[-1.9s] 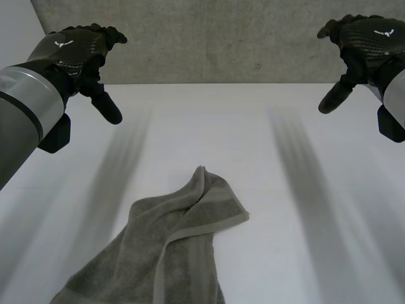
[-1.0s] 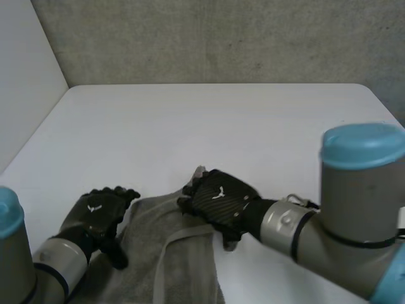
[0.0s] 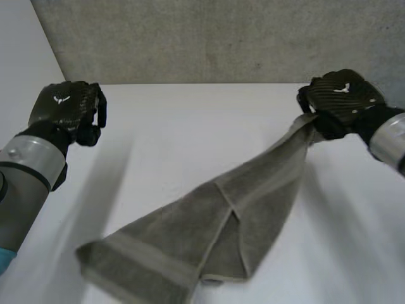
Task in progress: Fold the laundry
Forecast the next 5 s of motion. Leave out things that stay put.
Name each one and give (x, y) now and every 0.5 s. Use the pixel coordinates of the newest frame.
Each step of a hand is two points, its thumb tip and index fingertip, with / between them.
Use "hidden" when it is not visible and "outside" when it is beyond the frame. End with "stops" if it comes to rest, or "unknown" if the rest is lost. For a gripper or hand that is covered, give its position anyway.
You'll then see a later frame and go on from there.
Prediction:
gray towel: (210, 223) (227, 229) (230, 231) (230, 231) (230, 229) (234, 217) (234, 200) (238, 203) (236, 196) (228, 164) (221, 155)
left black gloved robot hand: (96, 132)/(102, 125) (130, 257)/(167, 201) (141, 280)/(183, 225) (151, 290)/(189, 245) (153, 291)/(189, 251) (156, 236)/(187, 200) (166, 170)/(178, 148) (160, 186)/(177, 153) (156, 177)/(169, 152) (130, 140)/(140, 121) (116, 132)/(124, 117)
right black gloved robot hand: (317, 124)/(306, 112) (374, 175)/(346, 128) (367, 202)/(334, 148) (356, 211)/(323, 158) (355, 213)/(321, 159) (355, 215)/(321, 161) (340, 220)/(306, 167) (301, 214)/(268, 176) (289, 206)/(271, 178) (334, 154)/(319, 132) (361, 135)/(347, 117)

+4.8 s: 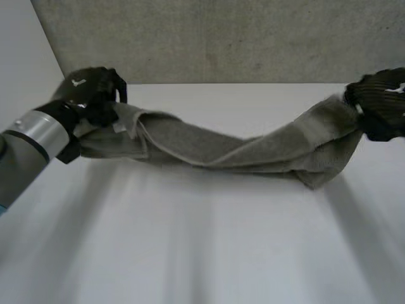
gray towel: (223, 144) (220, 172) (227, 93) (228, 110) (227, 164) (231, 168) stops
left black gloved robot hand: (115, 118)/(123, 103) (118, 154)/(125, 139) outside (139, 185)/(147, 171) (146, 198)/(160, 172) (158, 219)/(182, 174) (156, 222)/(183, 177) (151, 221)/(179, 180) (151, 198)/(173, 163) (150, 187)/(166, 161) (149, 183)/(162, 165)
right black gloved robot hand: (361, 122)/(348, 104) (360, 155)/(345, 137) outside (333, 183)/(319, 170) (340, 183)/(327, 170) (353, 183)/(340, 170) (354, 185)/(341, 172) (352, 186)/(339, 174) (350, 190)/(337, 177) stops

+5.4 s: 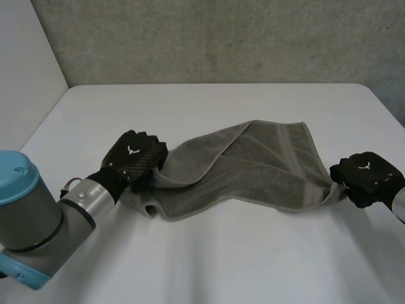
gray towel: (232, 170) (214, 161) (218, 167) (217, 165) (216, 164) (217, 166) (224, 174) (224, 174) (217, 168) (209, 161) (200, 165)
left black gloved robot hand: (149, 180)/(160, 168) (121, 95)/(127, 80) (113, 158)/(129, 107) (109, 164)/(122, 123) (105, 170)/(115, 139) (100, 175)/(108, 153) (100, 179)/(109, 158) (115, 170)/(127, 153) (113, 145)/(123, 131) (111, 119)/(119, 109) (101, 127)/(107, 118)
right black gloved robot hand: (349, 193)/(335, 180) (349, 195)/(335, 181) (349, 196)/(335, 182) (353, 195)/(342, 184) (358, 194)/(349, 186) (361, 191)/(353, 184) (340, 194)/(327, 170) (261, 233)/(234, 176) (249, 216)/(235, 178) (237, 198)/(235, 179) (284, 208)/(273, 193)

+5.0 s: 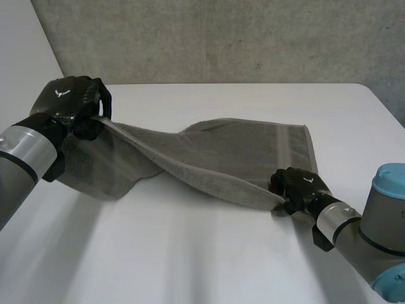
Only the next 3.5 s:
gray towel: (200, 165) (202, 163) (215, 167) (227, 171) (237, 176) (237, 180) stops
left black gloved robot hand: (101, 127)/(107, 118) (101, 159)/(108, 150) (117, 156)/(126, 146) (134, 153)/(144, 142) (146, 154)/(162, 133) (138, 173)/(167, 125) (129, 192)/(153, 132) (134, 197)/(149, 134)
right black gloved robot hand: (284, 208)/(273, 193) (340, 156)/(334, 146) (339, 154)/(330, 140) (338, 151)/(326, 134) (341, 151)/(325, 126) (354, 171)/(331, 125) (360, 197)/(341, 162) (363, 206)/(351, 196)

